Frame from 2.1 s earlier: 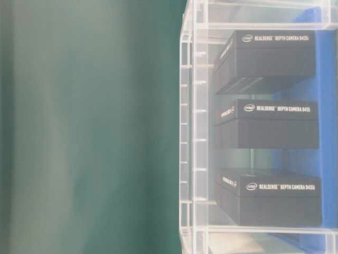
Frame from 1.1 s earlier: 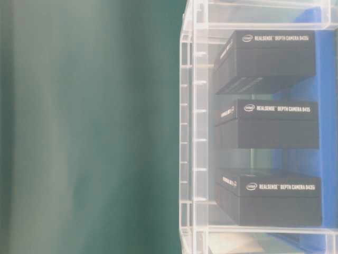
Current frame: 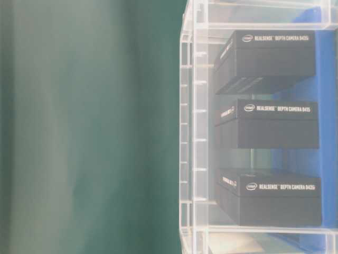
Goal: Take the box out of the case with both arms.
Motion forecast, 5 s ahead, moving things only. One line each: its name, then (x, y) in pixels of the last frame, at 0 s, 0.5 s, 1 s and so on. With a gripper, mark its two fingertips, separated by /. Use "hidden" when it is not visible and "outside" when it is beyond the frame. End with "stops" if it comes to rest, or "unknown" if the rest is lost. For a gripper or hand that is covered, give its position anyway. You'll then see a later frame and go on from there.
left gripper: outside outside outside outside outside outside outside (112, 253)/(112, 253) (122, 199)/(123, 248) (130, 184)/(131, 234) (143, 175)/(144, 225)
right gripper: outside outside outside outside outside outside outside (140, 0)/(146, 0) (144, 61)/(150, 17) (148, 95)/(155, 50) (150, 95)/(156, 50)

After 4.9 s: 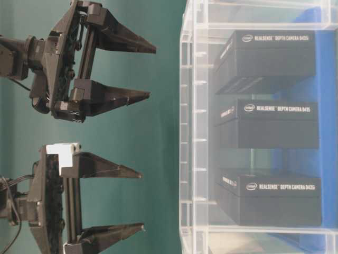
left gripper: (142, 176)/(144, 226) (147, 169)/(149, 219) (147, 166)/(149, 216) (147, 164)/(149, 214) (147, 164)/(149, 213) (148, 164)/(150, 213) (160, 166)/(162, 215) (182, 168)/(183, 218) (204, 171)/(204, 221) (223, 168)/(225, 217) (230, 164)/(234, 213)
right gripper: (150, 95)/(156, 50) (150, 95)/(156, 50) (151, 95)/(157, 51) (151, 95)/(158, 51) (152, 95)/(158, 51) (152, 95)/(159, 51) (164, 95)/(169, 51) (182, 96)/(187, 51) (201, 96)/(205, 51) (212, 92)/(216, 48) (226, 95)/(230, 50)

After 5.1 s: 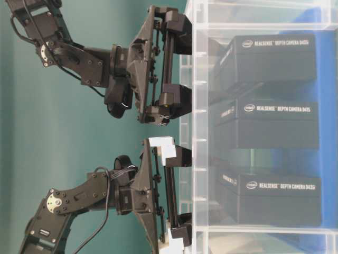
black RealSense D435i box: (264, 66) (264, 67) (265, 63) (257, 64) (238, 66) (176, 67) (116, 65) (93, 63) (90, 63) stops
black RealSense D435i box: (267, 195) (267, 196) (267, 197) (263, 198) (251, 201) (168, 189) (93, 186) (64, 186) (61, 185) stops
left gripper: (231, 163)/(236, 212) (232, 166)/(236, 211) (233, 171)/(236, 211) (227, 172)/(229, 213) (213, 175)/(212, 217) (136, 164)/(142, 206) (67, 160)/(72, 203) (42, 158)/(46, 202) (40, 157)/(43, 201) (40, 158)/(44, 201) (38, 156)/(42, 201)
right gripper: (230, 96)/(234, 52) (233, 96)/(237, 53) (234, 92)/(237, 50) (228, 92)/(231, 51) (213, 94)/(216, 53) (153, 93)/(158, 53) (97, 89)/(103, 49) (75, 87)/(81, 47) (72, 87)/(78, 47) stops

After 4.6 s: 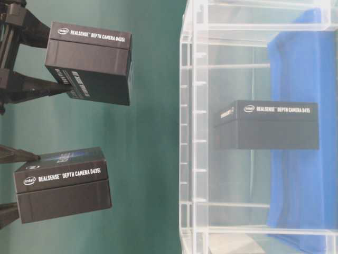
black RealSense D435i box: (90, 63) (90, 60) (90, 57) (72, 36) (58, 14) (54, 5) (53, 3) (53, 2) (68, 2) (97, 2) (125, 3)
black RealSense D435i box: (62, 185) (60, 184) (58, 184) (38, 194) (29, 215) (32, 228) (39, 233) (45, 238) (70, 242) (112, 244) (154, 246)
left gripper: (41, 158)/(44, 201) (38, 156)/(41, 201) (34, 153)/(38, 201) outside outside outside outside (1, 189)/(3, 253) (19, 192)/(21, 253) (53, 195)/(54, 253) (87, 199)/(88, 253)
right gripper: (72, 87)/(78, 47) (71, 85)/(77, 44) (70, 84)/(75, 41) (43, 62)/(47, 15) outside outside outside outside outside outside (80, 17)/(84, 0)

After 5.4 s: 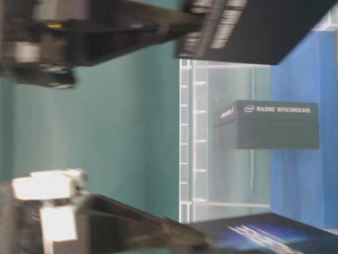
black RealSense D435i box: (256, 5) (318, 9) (322, 13) (323, 16) (331, 34) (335, 45) stops
black RealSense D435i box: (269, 253) (323, 253) (325, 249) (333, 238) (335, 235) stops
left gripper: (210, 241)/(209, 253) (288, 239)/(295, 253) (296, 230)/(306, 253) (295, 220)/(311, 253) (294, 219)/(312, 253) (270, 221)/(284, 253) (154, 225)/(161, 253) (54, 226)/(56, 253) (36, 225)/(37, 253) outside outside
right gripper: (203, 21)/(207, 0) (292, 18)/(298, 0) (301, 25)/(307, 0) (304, 25)/(313, 0) (302, 29)/(314, 0) (278, 35)/(292, 0) (167, 27)/(180, 0) (69, 22)/(81, 0) (51, 24)/(63, 0) outside outside

